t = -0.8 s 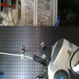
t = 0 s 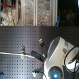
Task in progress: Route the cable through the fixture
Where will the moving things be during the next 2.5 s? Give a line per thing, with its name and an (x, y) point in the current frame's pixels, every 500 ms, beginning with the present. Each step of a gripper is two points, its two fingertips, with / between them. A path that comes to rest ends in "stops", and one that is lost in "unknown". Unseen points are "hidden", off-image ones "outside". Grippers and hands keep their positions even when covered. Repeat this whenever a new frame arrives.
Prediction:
white cable: (36, 58) (36, 56) (37, 55) (37, 55) (37, 56) (38, 56)
robot gripper: (50, 71)/(51, 69) (49, 69)/(50, 68) (46, 65)/(47, 64) (43, 62)/(44, 60) (41, 60)/(42, 58) (39, 58)/(40, 57)

